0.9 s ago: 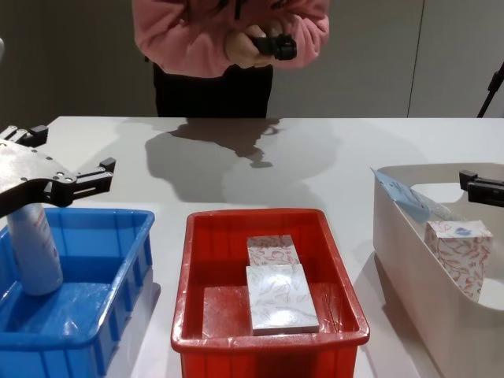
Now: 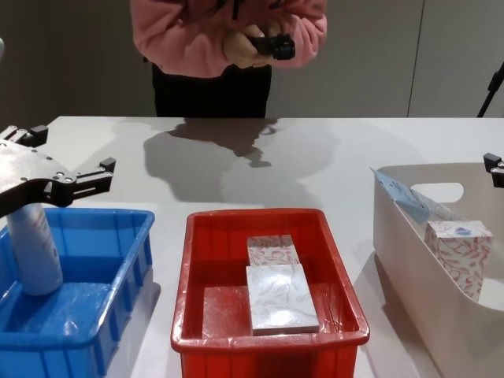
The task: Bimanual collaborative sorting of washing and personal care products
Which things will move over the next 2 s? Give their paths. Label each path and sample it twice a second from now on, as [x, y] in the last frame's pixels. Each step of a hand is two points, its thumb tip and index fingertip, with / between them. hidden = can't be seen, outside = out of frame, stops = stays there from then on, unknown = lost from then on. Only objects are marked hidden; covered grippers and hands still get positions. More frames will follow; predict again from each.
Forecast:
black flashlight: [272, 46] [268, 43] [252, 28] hidden hidden
hand on the left: [263, 36]/[269, 57] [259, 32]/[264, 54] [241, 19]/[249, 42] outside outside
hand on the right: [272, 31]/[265, 55] [268, 28]/[261, 52] [250, 15]/[245, 41] outside outside

